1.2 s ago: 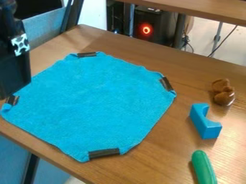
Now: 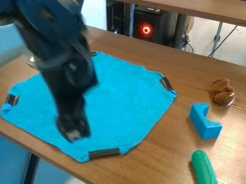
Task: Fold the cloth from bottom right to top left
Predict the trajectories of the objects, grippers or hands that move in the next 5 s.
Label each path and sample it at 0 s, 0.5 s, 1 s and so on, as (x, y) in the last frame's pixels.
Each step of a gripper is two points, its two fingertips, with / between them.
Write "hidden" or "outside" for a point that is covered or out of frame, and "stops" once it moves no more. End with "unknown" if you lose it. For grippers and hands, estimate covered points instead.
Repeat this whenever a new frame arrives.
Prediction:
blue cloth with taped corners: (90, 104) (90, 104) (90, 104) (90, 104) (90, 104) (89, 103) (88, 102) (88, 95) (89, 89) (88, 83) (87, 78)
black robot gripper: (73, 138)/(76, 133) (89, 157)/(89, 150) (95, 168)/(94, 161) (100, 174)/(97, 161) (104, 179)/(98, 160) (104, 170)/(98, 153) (98, 159)/(92, 148) (96, 118)/(89, 113) (93, 76)/(86, 78) (90, 53)/(84, 58) (86, 43)/(80, 48)

